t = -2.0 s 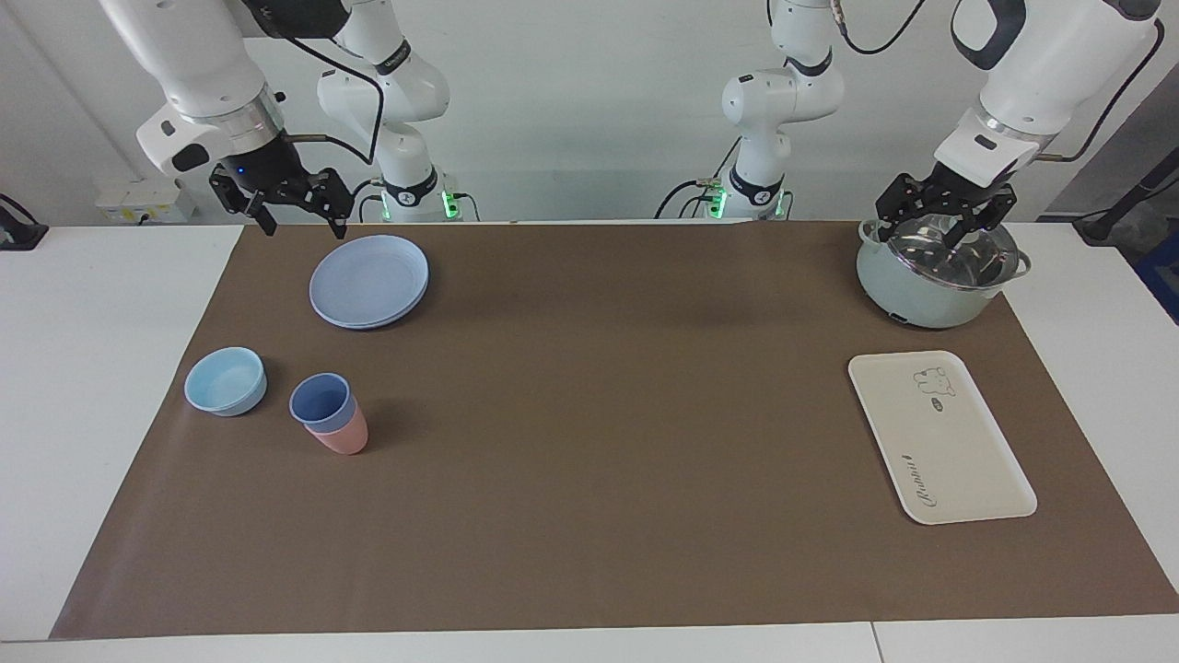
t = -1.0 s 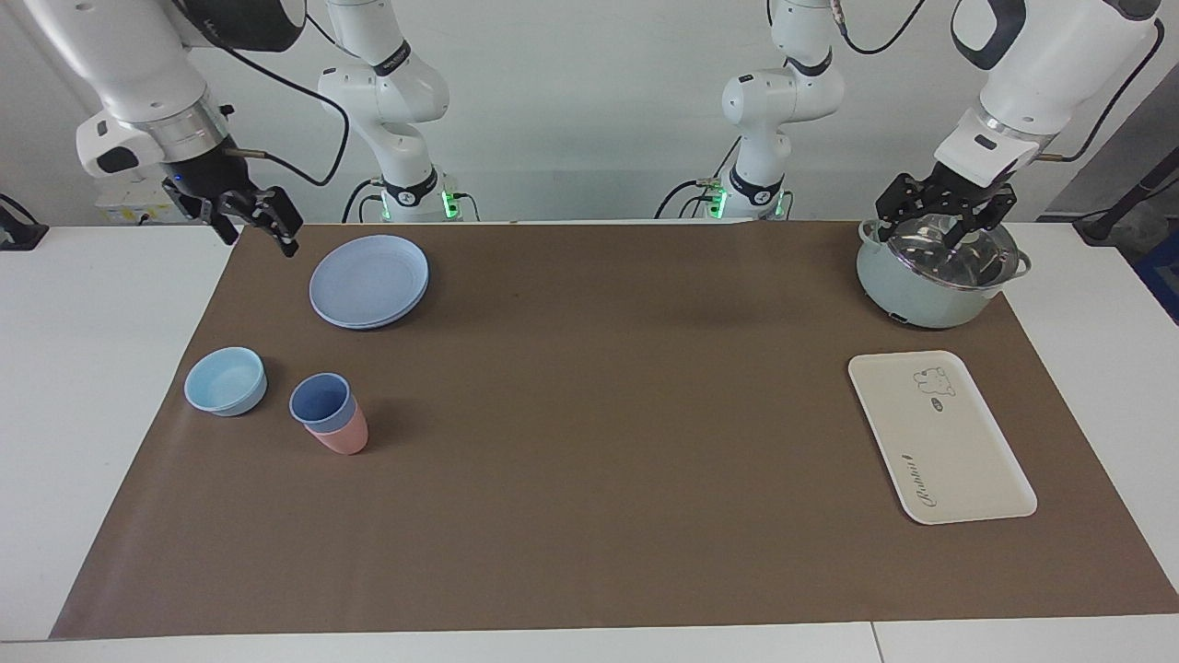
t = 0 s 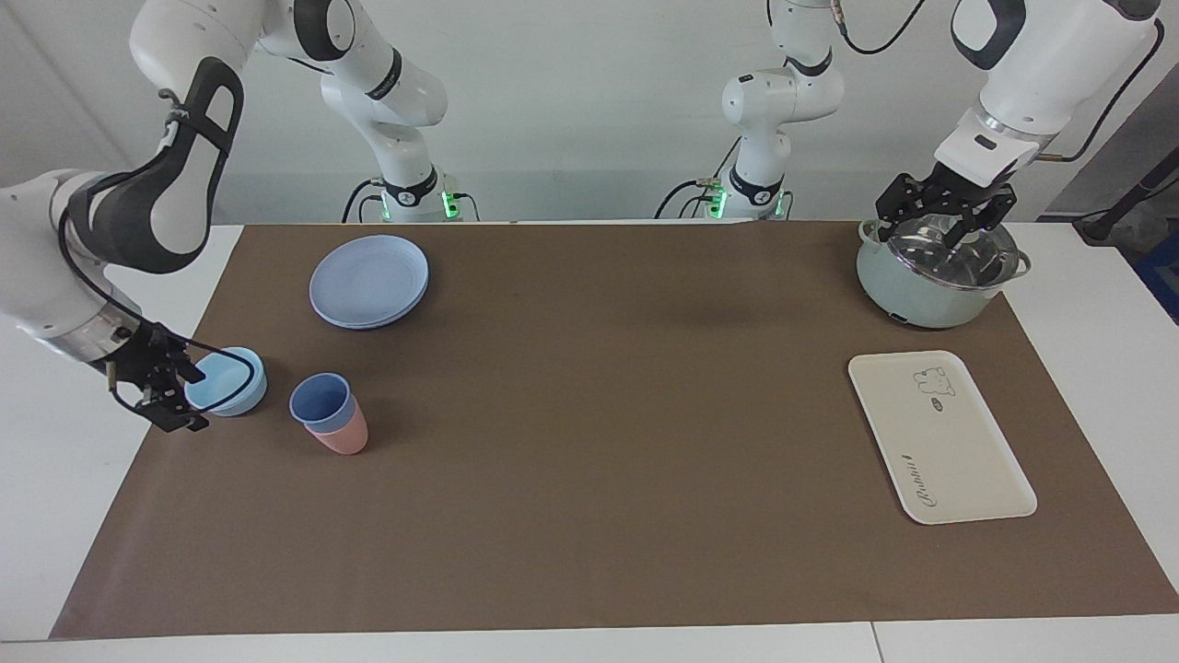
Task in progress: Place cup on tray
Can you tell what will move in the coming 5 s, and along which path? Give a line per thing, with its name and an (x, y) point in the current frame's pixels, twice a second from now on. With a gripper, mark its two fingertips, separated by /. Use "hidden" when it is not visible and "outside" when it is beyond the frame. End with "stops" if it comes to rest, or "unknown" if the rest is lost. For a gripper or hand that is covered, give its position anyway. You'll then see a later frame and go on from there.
blue cup: (328, 411) (328, 411) (330, 409) (331, 407) (342, 399) (374, 390) (470, 344) (581, 290) (623, 275) stops
pink cup: (335, 422) (335, 422) (338, 421) (340, 420) (351, 412) (383, 405) (474, 362) (579, 311) (619, 295) stops
robot's left gripper: (887, 236)/(949, 242) (887, 236)/(949, 242) (887, 236)/(949, 242) (886, 236)/(948, 242) (893, 241)/(956, 246) (902, 247)/(966, 250) (884, 246)/(946, 250) (810, 251)/(870, 246) (733, 245)/(784, 236) (680, 253)/(715, 250) (655, 262)/(682, 261)
robot's right gripper: (199, 383)/(202, 426) (276, 414)/(271, 460) (316, 414)/(313, 460) (335, 408)/(334, 453) (357, 404)/(355, 441) (385, 398)/(385, 436) (499, 340)/(507, 378) (590, 291)/(598, 330) (613, 287)/(617, 328) stops

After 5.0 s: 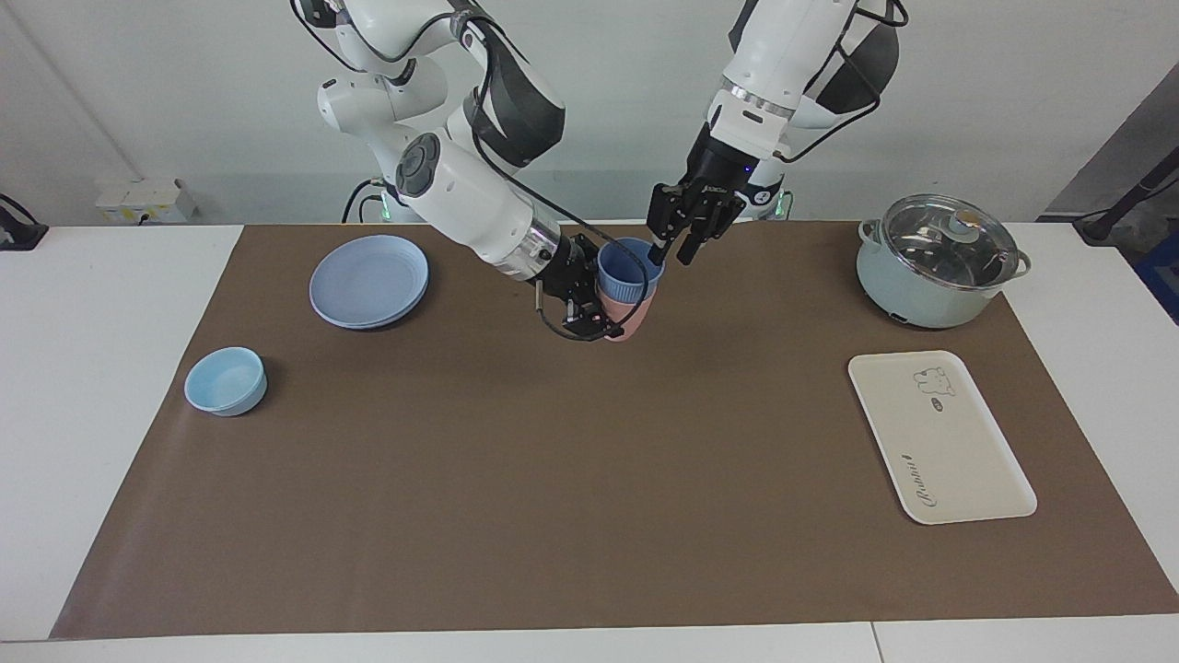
blue cup: (628, 280) (626, 282) (628, 278) (653, 258) (699, 248) (806, 301) (903, 356) (951, 389) (934, 388) stops
pink cup: (623, 300) (621, 304) (621, 304) (610, 308) (580, 321) (493, 362) (423, 390) (375, 403) (366, 406) stops
robot's left gripper: (655, 261)/(682, 261) (640, 269)/(659, 269) (653, 272)/(657, 272) (661, 239)/(664, 239) (725, 234)/(727, 234) (828, 281)/(830, 281) (935, 353)/(938, 352) (981, 376)/(984, 376) (957, 381)/(973, 379) (940, 344)/(998, 347) (842, 298)/(902, 306)
robot's right gripper: (618, 291)/(619, 332) (617, 292)/(618, 333) (614, 294)/(615, 334) (611, 296)/(611, 336) (583, 309)/(578, 351) (494, 353)/(481, 396) (438, 379)/(426, 419) (383, 396)/(370, 434) (378, 392)/(365, 438) (352, 394)/(339, 439) (290, 380)/(292, 418)

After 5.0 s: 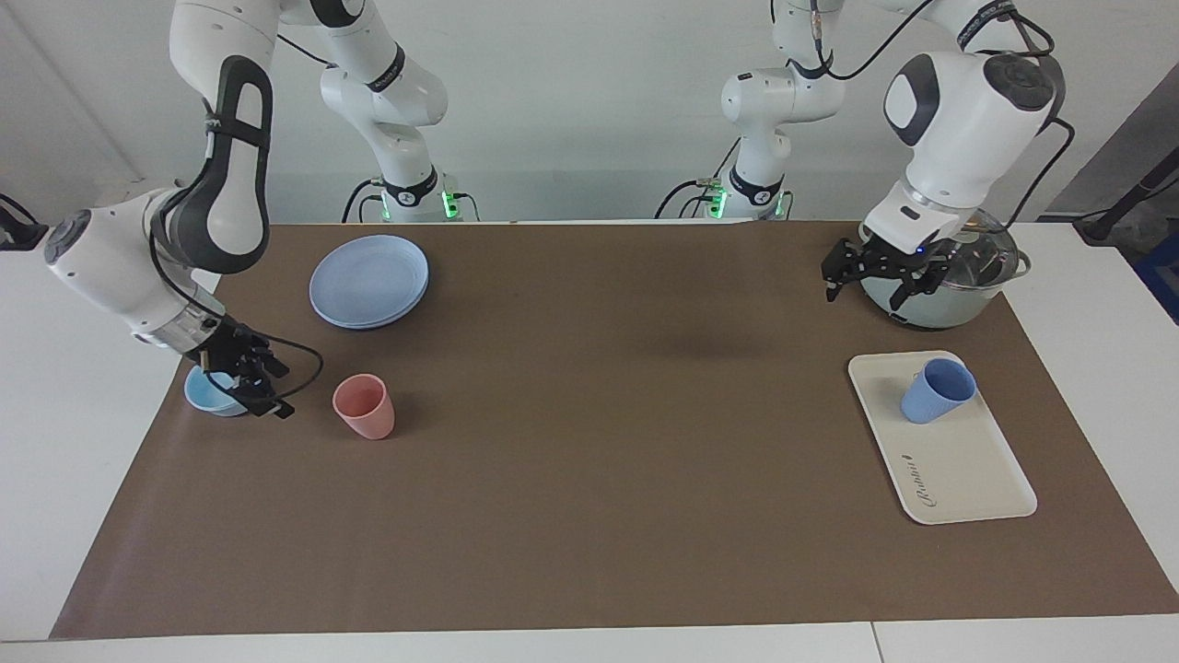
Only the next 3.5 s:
robot's left gripper: (833, 297)/(892, 305) (824, 262)/(886, 267) (849, 250)/(913, 254) (867, 248)/(931, 251) (870, 237)/(934, 240) stops
robot's right gripper: (285, 376)/(291, 413) (290, 319)/(330, 337) (333, 283)/(391, 291) (297, 255)/(361, 265) (290, 237)/(355, 243) stops

